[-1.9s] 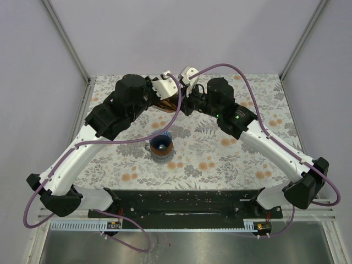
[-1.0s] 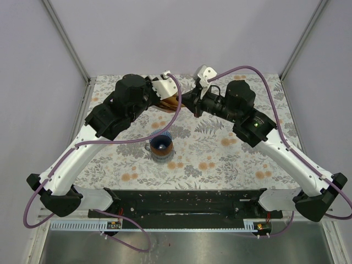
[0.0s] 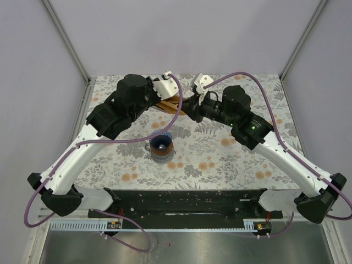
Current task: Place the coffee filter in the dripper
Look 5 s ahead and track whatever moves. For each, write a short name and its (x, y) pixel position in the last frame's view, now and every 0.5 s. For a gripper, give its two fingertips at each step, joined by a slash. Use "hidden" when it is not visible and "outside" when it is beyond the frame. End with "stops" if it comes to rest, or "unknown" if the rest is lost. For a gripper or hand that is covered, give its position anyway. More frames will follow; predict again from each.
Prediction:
brown paper coffee filter: (171, 106) (169, 104) (168, 103) (171, 100) (173, 98) (172, 100) (168, 105) (162, 114) (157, 125) (155, 130) (155, 130)
black and orange coffee filter box: (158, 102) (158, 102) (158, 102) (140, 105) (122, 108) (118, 118) (122, 122) stops
robot's left gripper: (152, 87)/(152, 87) (153, 87)/(153, 87) (152, 87)/(152, 87) (142, 74)/(142, 74) (101, 79)/(101, 79) (105, 120)/(105, 120) (106, 120)/(106, 120) (99, 113)/(113, 114) (125, 98)/(138, 109) (149, 119)/(153, 127) (151, 127)/(151, 127)
robot's right gripper: (178, 106)/(179, 103) (171, 112)/(174, 106) (172, 105)/(172, 105) (190, 93)/(190, 93) (193, 91)/(193, 91) (182, 98)/(182, 98) (179, 103)/(179, 103) (171, 111)/(171, 111) (165, 121)/(165, 121) (162, 124)/(162, 124) (162, 121)/(166, 115)

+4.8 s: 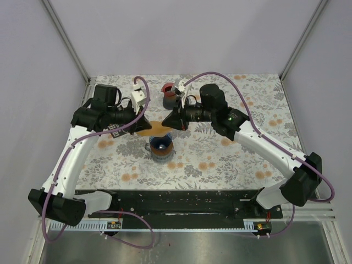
brown paper coffee filter: (155, 129) (157, 132) (156, 134) (157, 135) (157, 137) (158, 139) stops
robot's left gripper: (152, 126)/(152, 126) (153, 133)/(153, 133) (154, 134)/(154, 134) (155, 134)/(155, 134) (154, 132)/(156, 133) (141, 124)/(151, 129) (137, 130)/(145, 133) (139, 137)/(146, 138) (140, 137)/(147, 137) (142, 139)/(150, 138) (148, 144)/(154, 143)
robot's right gripper: (162, 123)/(163, 122) (171, 110)/(173, 107) (161, 121)/(161, 121) (164, 134)/(164, 134) (165, 138)/(165, 138) (163, 140)/(163, 140) (158, 144)/(158, 144) (162, 148)/(162, 148) (163, 148)/(163, 148) (162, 146)/(162, 146) (159, 145)/(159, 145)

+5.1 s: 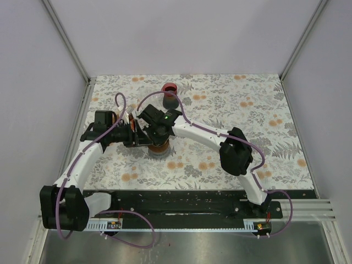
robot's left gripper: (148, 144)/(153, 142) (149, 142)/(151, 142) (149, 142)/(150, 142) (148, 141)/(148, 141) (145, 139)/(149, 138) (141, 134)/(148, 133) (138, 133)/(146, 132) (139, 135)/(147, 134) (141, 137)/(148, 137) (142, 135)/(149, 135) (146, 133)/(155, 134)
robot's right gripper: (158, 144)/(158, 144) (156, 142)/(156, 142) (157, 142)/(157, 142) (154, 133)/(154, 132) (155, 132)/(156, 131) (155, 127)/(158, 123) (158, 130)/(163, 124) (166, 131)/(173, 125) (162, 135)/(168, 129) (161, 136)/(165, 132) (161, 136)/(163, 134)

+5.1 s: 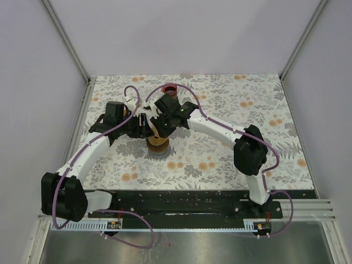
brown paper coffee filter: (157, 136) (155, 136) (155, 136) (155, 136) (155, 136) (155, 135) (157, 134) (171, 126) (186, 118) (199, 113) (210, 110)
blue dripper on brown-collared glass mug: (158, 144) (158, 143) (158, 143) (157, 142) (157, 142) (158, 142) (160, 141) (173, 134) (187, 126) (200, 121) (209, 119)
robot's left gripper: (147, 133)/(154, 134) (150, 133)/(150, 133) (150, 131)/(152, 132) (147, 131)/(153, 133) (151, 133)/(151, 133) (143, 129)/(153, 131) (138, 124)/(149, 127) (137, 124)/(148, 126) (135, 121)/(146, 124) stops
robot's right gripper: (161, 136)/(163, 134) (159, 135)/(161, 133) (159, 134)/(160, 133) (159, 134)/(160, 133) (159, 134)/(160, 133) (159, 134)/(160, 133) (160, 134)/(161, 133) (166, 131)/(167, 130) (190, 120)/(191, 120) (219, 109)/(220, 109) (220, 113)/(227, 112)

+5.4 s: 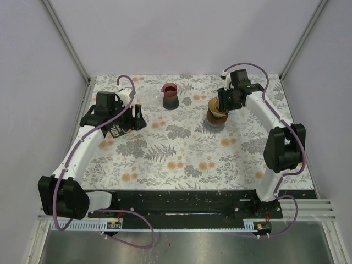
dark carafe with red rim: (170, 96) (170, 96) (170, 96) (170, 96) (170, 96) (171, 98) (171, 107) (170, 122) (170, 136) (170, 140) (170, 140)
robot's left gripper: (134, 122)/(146, 124) (134, 121)/(146, 124) (128, 115)/(141, 118) (116, 112)/(133, 113) (114, 113)/(131, 114) (115, 113)/(131, 114) (115, 112)/(131, 113) (115, 100)/(131, 101) (127, 86)/(142, 89) (132, 91)/(144, 94) (143, 95)/(143, 95)
robot's right gripper: (220, 111)/(228, 109) (221, 105)/(230, 103) (219, 83)/(235, 80) (180, 67)/(195, 64) (171, 79)/(181, 77) (175, 88)/(177, 88) (174, 102)/(175, 102) (174, 125)/(174, 125) (169, 131)/(177, 127) (169, 122)/(179, 117) (173, 122)/(184, 117)

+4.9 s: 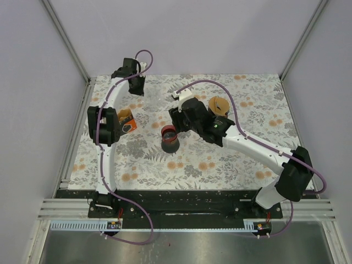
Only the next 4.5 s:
clear glass dripper: (152, 97) (151, 96) (152, 100) (155, 113) (163, 121) (166, 131) (168, 129) (168, 125) (167, 121) (166, 118)
robot's left gripper: (142, 95)/(143, 95) (145, 98)/(145, 98) (142, 98)/(143, 98) (145, 106)/(145, 106) (139, 109)/(151, 110) (123, 105)/(137, 107) (120, 109)/(135, 111) stops
robot's right gripper: (173, 123)/(184, 117) (175, 121)/(186, 114) (164, 99)/(177, 92) (159, 112)/(167, 107) (167, 111)/(167, 111) (169, 125)/(169, 125) (172, 120)/(172, 120) (172, 118)/(172, 118) (171, 114)/(171, 114) (169, 109)/(169, 109)

